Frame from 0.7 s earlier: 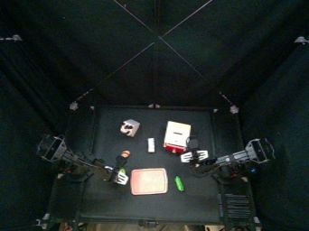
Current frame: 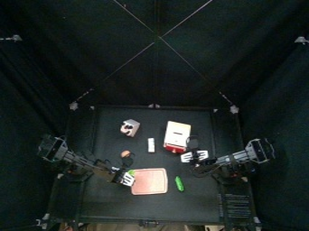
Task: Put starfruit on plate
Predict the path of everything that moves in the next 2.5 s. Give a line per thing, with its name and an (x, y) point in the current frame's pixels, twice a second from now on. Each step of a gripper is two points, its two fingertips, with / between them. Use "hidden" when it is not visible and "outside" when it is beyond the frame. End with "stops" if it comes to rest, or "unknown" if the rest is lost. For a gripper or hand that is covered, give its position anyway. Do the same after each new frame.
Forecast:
green starfruit: (130, 176) (142, 179) (148, 180) (148, 180) stops
robot's left gripper: (128, 176)/(135, 181) (141, 179)/(148, 184) (146, 180)/(153, 184) stops

